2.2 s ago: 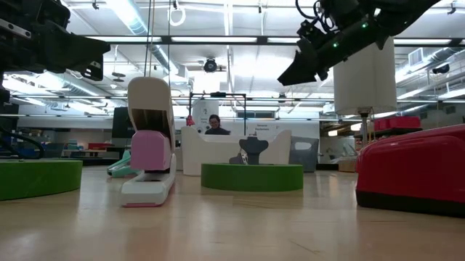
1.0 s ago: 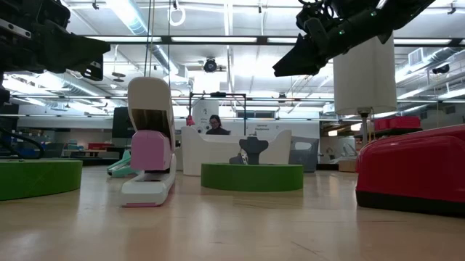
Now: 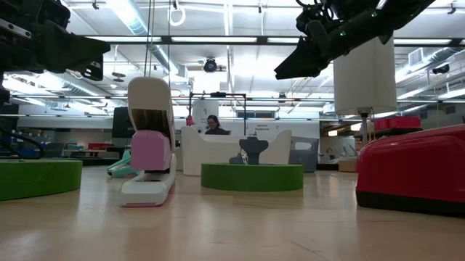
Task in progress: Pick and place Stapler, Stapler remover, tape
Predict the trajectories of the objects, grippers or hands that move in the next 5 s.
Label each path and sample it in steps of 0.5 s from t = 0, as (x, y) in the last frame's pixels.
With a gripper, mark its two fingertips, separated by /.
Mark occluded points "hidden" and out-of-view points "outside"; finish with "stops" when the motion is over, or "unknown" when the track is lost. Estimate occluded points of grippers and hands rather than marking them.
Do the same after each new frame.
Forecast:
robot's right gripper: (274, 72)/(276, 77) (274, 71)/(275, 76) (274, 71)/(275, 75) (274, 68)/(275, 72) (274, 60)/(273, 66) (280, 53)/(276, 60) (289, 42)/(280, 52) (286, 68)/(278, 78) (288, 100)/(279, 108) (290, 116)/(277, 124) (271, 132)/(263, 140)

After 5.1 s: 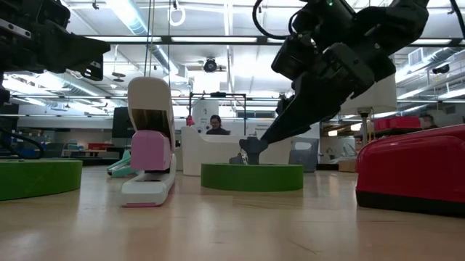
grey staple remover: (249, 157) (249, 157) (249, 157) (249, 157) (249, 157) (247, 158) (247, 152) (246, 116) (247, 60) (261, 50) (273, 78)
robot's right gripper: (270, 134)/(263, 141) (266, 130)/(262, 141) (263, 138)/(259, 149) (261, 148)/(257, 157) (260, 151)/(258, 156) (260, 153)/(259, 155) (263, 152)/(263, 152) (257, 107)/(257, 107) (252, 52)/(252, 52) (267, 46)/(267, 46) (276, 75)/(276, 75)

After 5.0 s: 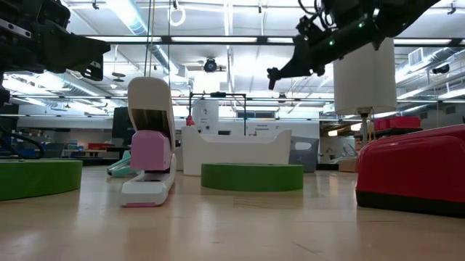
grey staple remover: (273, 78) (275, 113) (274, 123) hidden hidden hidden hidden hidden hidden hidden hidden
robot's right gripper: (276, 75)/(276, 75) (278, 112)/(278, 112) (276, 123)/(276, 123) (273, 120)/(276, 120) (271, 106)/(277, 108) (273, 82)/(278, 87) (269, 51)/(270, 61) (289, 20)/(277, 40) outside/(297, 22) (363, 37)/(314, 63) (354, 81)/(305, 92)

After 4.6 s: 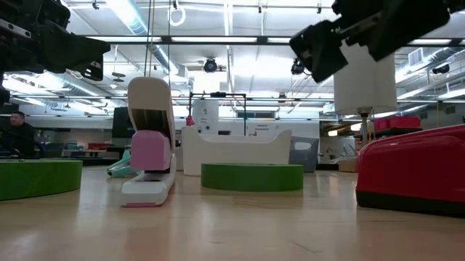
green tape roll: (252, 178) (252, 178) (252, 178) (252, 178) (252, 178) (255, 177) (264, 167) (262, 134) (249, 117) (236, 100) (229, 94)
robot's right gripper: (371, 58)/(318, 79) (337, 80)/(292, 88) (314, 99)/(272, 102) (303, 167)/(267, 160) (298, 189)/(264, 181) (296, 190)/(270, 184) (301, 188)/(286, 186) (292, 126)/(280, 127) (232, 91)/(229, 91) (224, 93)/(224, 92) (221, 102)/(221, 102)

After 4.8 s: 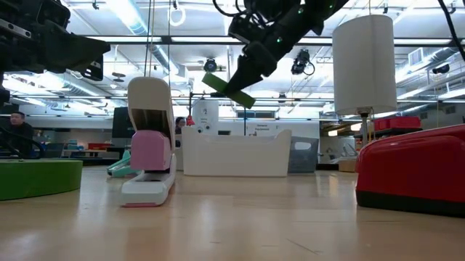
green tape roll: (229, 91) (229, 98) (228, 105) (224, 92) (224, 95) hidden hidden hidden (229, 113) (236, 131) (237, 140)
robot's right gripper: (223, 94)/(224, 93) (221, 107)/(222, 106) (223, 110)/(224, 110) (219, 98)/(220, 98) (215, 86)/(216, 87) (230, 136)/(230, 136) (232, 132)/(232, 132) (228, 106)/(227, 106) (234, 116)/(231, 117) (242, 131)/(239, 132) (242, 128)/(235, 132)

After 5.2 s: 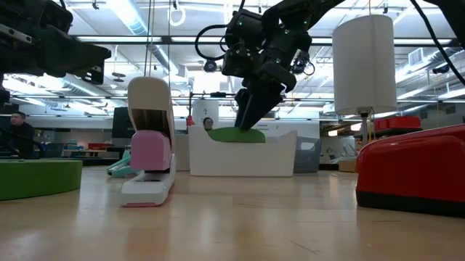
robot's right gripper: (243, 130)/(236, 133) (242, 128)/(235, 132) (243, 129)/(237, 133) (249, 129)/(243, 135) (242, 128)/(235, 135) (245, 136)/(238, 142) (244, 136)/(239, 140) (243, 136)/(240, 139) (236, 127)/(234, 129) (237, 126)/(233, 128) (238, 117)/(232, 122)

